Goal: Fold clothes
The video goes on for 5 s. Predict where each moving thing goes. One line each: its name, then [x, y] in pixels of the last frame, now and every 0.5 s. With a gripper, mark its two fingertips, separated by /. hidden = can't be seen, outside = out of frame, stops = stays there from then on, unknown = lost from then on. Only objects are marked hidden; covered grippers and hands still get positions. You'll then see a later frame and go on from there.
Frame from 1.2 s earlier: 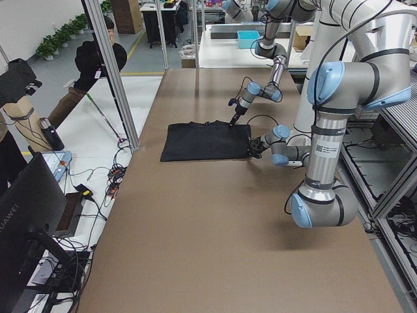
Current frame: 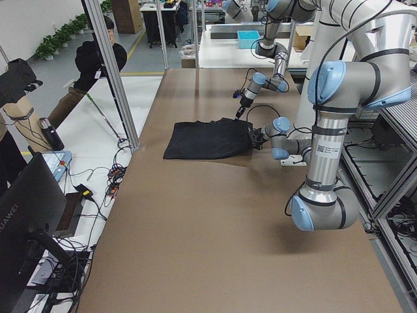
black garment: [210, 140] [207, 139] [204, 139] [201, 138] [198, 139] [194, 139] stops
left gripper: [251, 147]/[251, 145] [237, 137]/[238, 135] [223, 126]/[225, 125] [202, 123]/[204, 123] [190, 131]/[192, 130] [180, 139]/[182, 139] [179, 141]/[181, 140] [179, 143]/[180, 142] [179, 144]/[181, 143] stops
right gripper: [235, 120]/[237, 119] [231, 117]/[233, 116] [227, 114]/[229, 113] [219, 114]/[220, 113] [210, 117]/[211, 116] [202, 120]/[203, 119] [204, 120]/[205, 119] [207, 120]/[208, 119] [207, 120]/[209, 120] [208, 120]/[209, 120] [202, 120]/[203, 119]

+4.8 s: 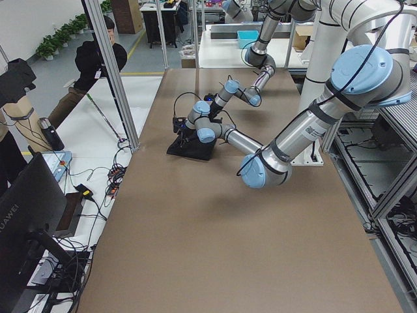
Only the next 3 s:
left gripper: [180, 146]/[181, 144] [180, 147]/[182, 144] [181, 148]/[182, 145] [183, 148]/[184, 145] [173, 184]/[174, 181] [162, 225]/[163, 221] [151, 265]/[152, 260]
right gripper: [208, 121]/[210, 120] [194, 119]/[195, 117] [179, 116]/[180, 115] [177, 116]/[178, 114] [184, 102]/[186, 100] [193, 87]/[195, 85] [201, 72]/[203, 70]

